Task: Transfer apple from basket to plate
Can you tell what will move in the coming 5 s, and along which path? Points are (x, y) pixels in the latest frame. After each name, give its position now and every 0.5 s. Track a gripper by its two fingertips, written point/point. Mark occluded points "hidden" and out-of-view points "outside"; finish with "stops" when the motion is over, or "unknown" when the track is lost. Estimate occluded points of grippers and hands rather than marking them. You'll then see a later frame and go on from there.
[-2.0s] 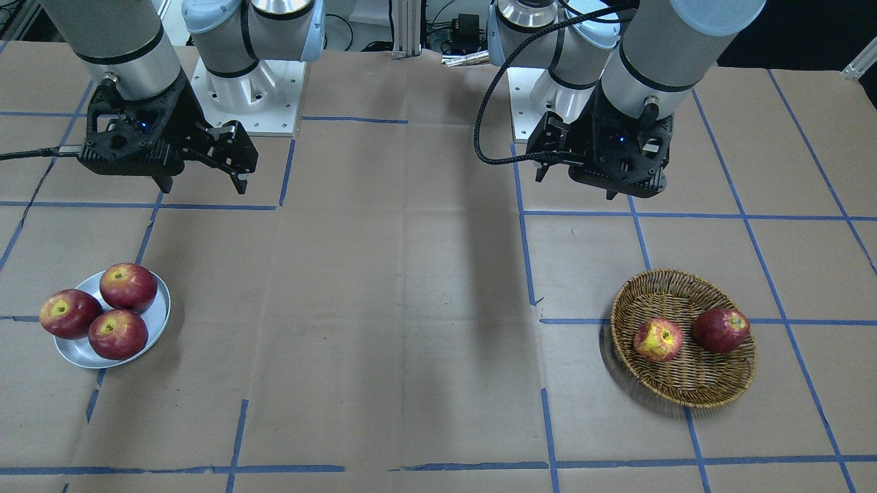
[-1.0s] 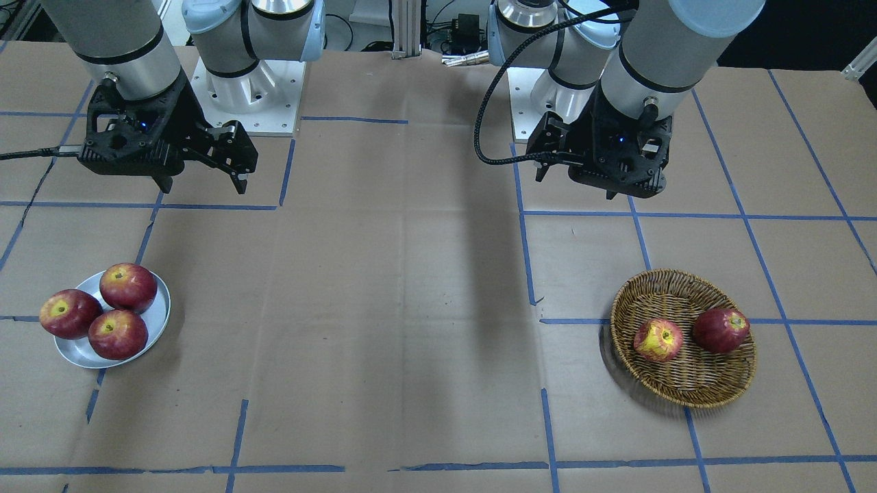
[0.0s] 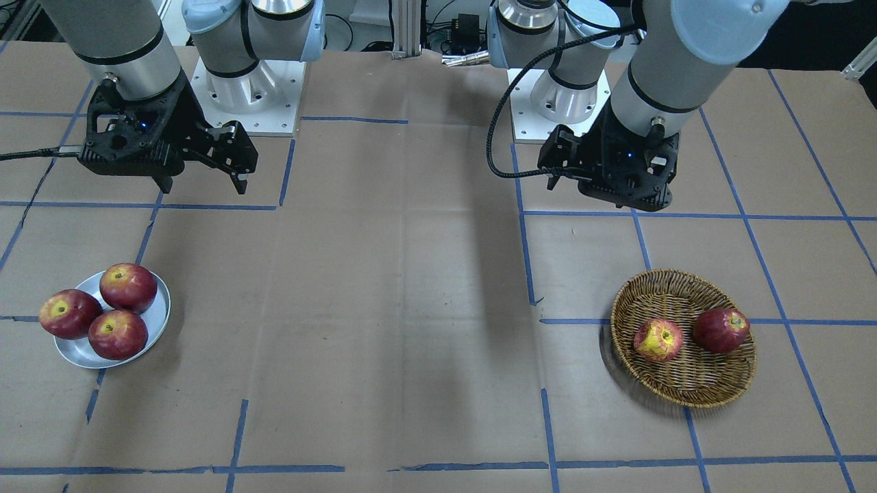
red-yellow apple: (658, 340) (658, 340) (658, 340) (658, 340) (658, 340) (574, 317) (478, 295) (435, 310) (400, 323) stops
robot's left gripper: (618, 206)/(556, 189) (686, 275)/(630, 254) (701, 331)/(651, 309) (687, 343)/(640, 322) (669, 349)/(636, 334) (612, 316)/(583, 305) (471, 305)/(442, 299) (417, 325)/(389, 320) (429, 327)/(381, 319) (499, 280)/(440, 272) (613, 179)/(546, 165)
robot's right gripper: (241, 188)/(173, 187) (241, 188)/(173, 187) (241, 188)/(174, 187) (242, 188)/(174, 187) (241, 188)/(174, 187) (241, 188)/(173, 187) (241, 188)/(173, 187) (241, 188)/(173, 187) (241, 188)/(173, 187) (243, 188)/(175, 187) (261, 202)/(194, 198)

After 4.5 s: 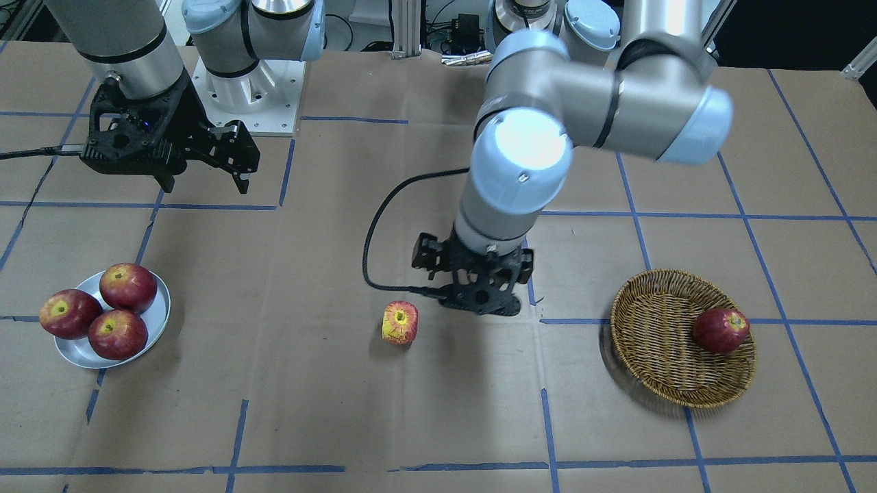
red-yellow apple: (400, 323) (400, 323) (400, 323) (400, 323) (400, 323) (400, 323) (337, 313) (244, 298) (145, 288) (49, 281) (67, 289)
robot's left gripper: (492, 286)/(433, 277) (608, 183)/(541, 169) (636, 178)/(570, 163) (636, 185)/(570, 170) stops
robot's right gripper: (243, 188)/(175, 187) (258, 200)/(191, 197) (350, 248)/(288, 243) (415, 301)/(362, 295) (421, 319)/(371, 312) (427, 328)/(380, 323) (413, 328)/(382, 324) (306, 304)/(272, 300) (132, 289)/(94, 287) (78, 284)/(43, 285) (98, 292)/(65, 293)

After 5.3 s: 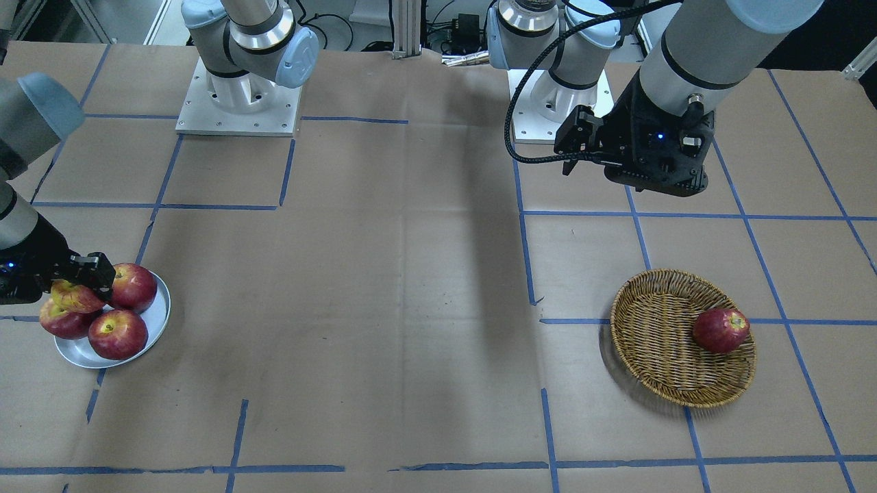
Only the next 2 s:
robot's right gripper: (107, 295)/(75, 297) (102, 298)/(46, 301) (90, 269)/(21, 273) (168, 204)/(98, 200) (227, 188)/(157, 182)

